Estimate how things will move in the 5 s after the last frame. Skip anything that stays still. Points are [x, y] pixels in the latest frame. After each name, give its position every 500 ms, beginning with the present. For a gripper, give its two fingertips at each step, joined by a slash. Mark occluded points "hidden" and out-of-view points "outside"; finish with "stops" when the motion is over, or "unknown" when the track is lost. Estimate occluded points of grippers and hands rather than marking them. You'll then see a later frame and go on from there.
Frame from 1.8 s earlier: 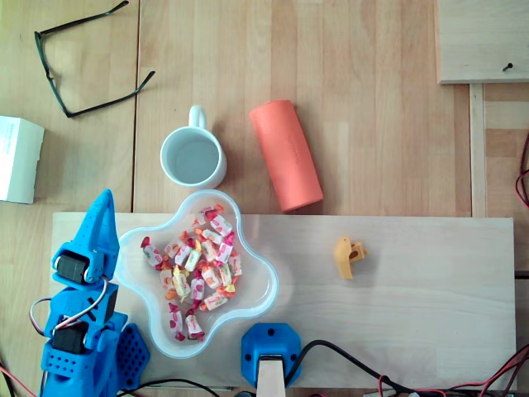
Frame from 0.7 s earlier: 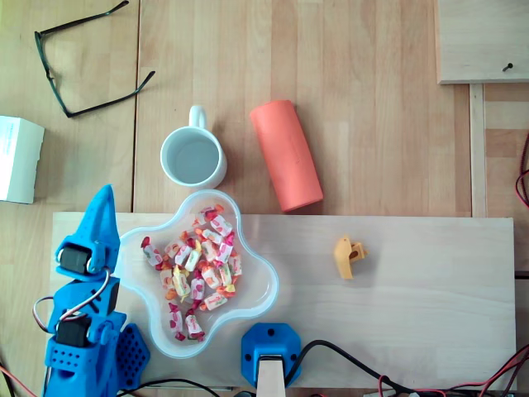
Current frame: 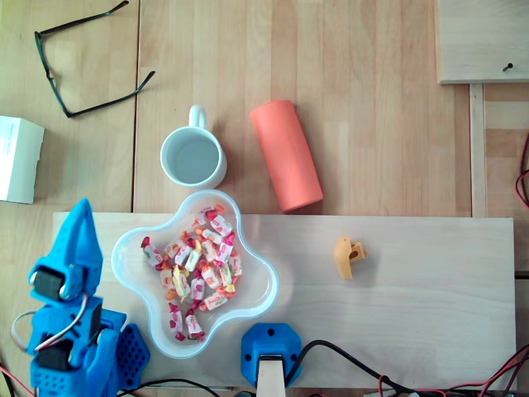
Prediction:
gripper: [81, 201]/[81, 202] [82, 212]/[82, 212] [104, 190]/[103, 189] [135, 256]/[135, 255] [179, 274]/[179, 274] [190, 266]/[190, 266] [190, 265]/[189, 265] [187, 269]/[187, 269] [180, 259]/[180, 259] [174, 251]/[173, 251] [201, 282]/[201, 281]

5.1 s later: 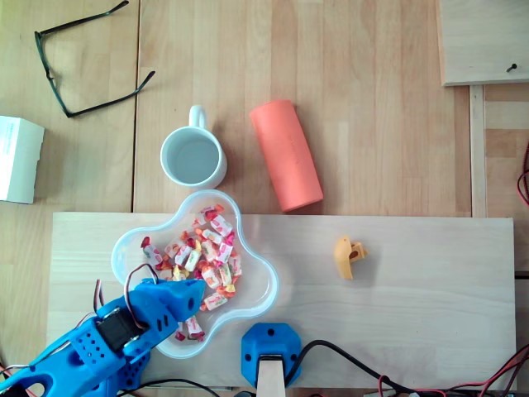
gripper: [201, 282]/[201, 282] [192, 289]/[191, 289] [192, 290]/[192, 290] [203, 284]/[202, 284] [208, 280]/[194, 278] [204, 284]/[189, 282] [203, 285]/[188, 283] [211, 280]/[197, 277] [214, 277]/[200, 275] [203, 285]/[188, 283] [202, 286]/[188, 284]

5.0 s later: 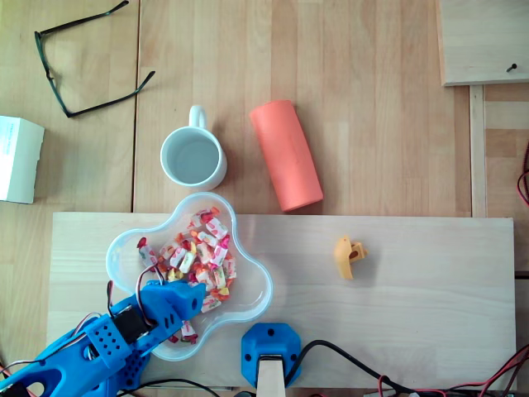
gripper: [202, 286]/[188, 284] [197, 289]/[183, 288] [198, 289]/[183, 287] [197, 290]/[196, 290] [197, 289]/[196, 289] [203, 284]/[200, 284] [205, 283]/[204, 283] [204, 283]/[204, 283] [205, 283]/[204, 283] [204, 284]/[201, 283] [202, 285]/[192, 284]

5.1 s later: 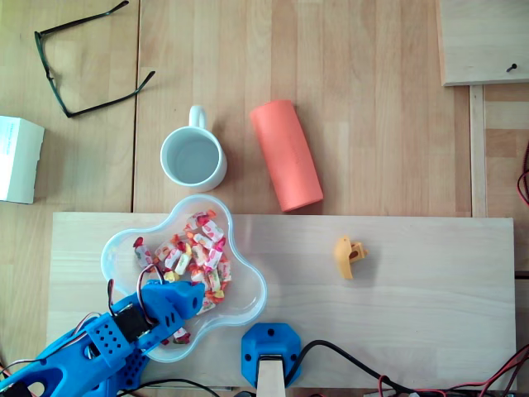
pink and white wrapped candy: hidden hidden hidden hidden hidden hidden [226, 257] [189, 213] [150, 188] [136, 183] [136, 170]
gripper: [202, 285]/[193, 284] [198, 288]/[190, 287] [198, 288]/[197, 288] [198, 288]/[197, 288] [208, 280]/[208, 280] [221, 271]/[220, 271] [227, 254]/[227, 254] [189, 211]/[189, 211] [151, 187]/[150, 187] [138, 183]/[138, 183] [139, 172]/[139, 172]

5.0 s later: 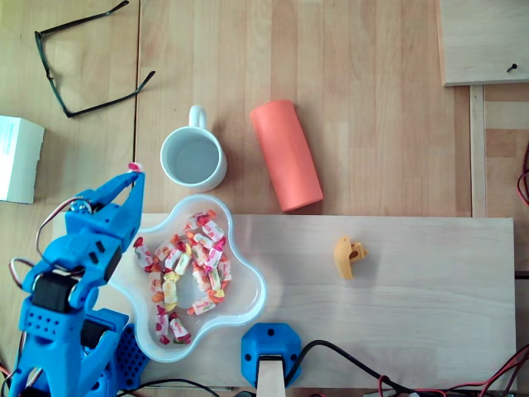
pink and white wrapped candy: [136, 170] [153, 149] [183, 151] [188, 153] [190, 154] [191, 154] [191, 154] [191, 154] [192, 154] [208, 160] [205, 159]
gripper: [139, 172]/[139, 172] [148, 144]/[148, 144] [188, 153]/[188, 153] [190, 152]/[190, 152] [193, 153]/[193, 153] [194, 153]/[193, 153] [194, 153]/[193, 153] [193, 153]/[193, 153] [194, 153]/[192, 153] [194, 152]/[181, 148] [195, 152]/[175, 146]

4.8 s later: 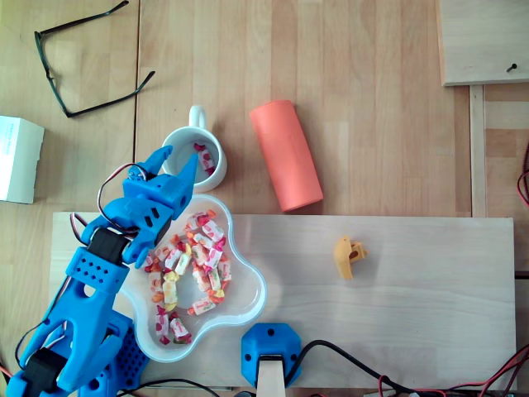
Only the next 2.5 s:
gripper: [195, 152]/[175, 146] [194, 152]/[183, 148] [186, 150]/[185, 150] [105, 111]/[105, 110] [47, 143]/[47, 143] [48, 180]/[48, 180]

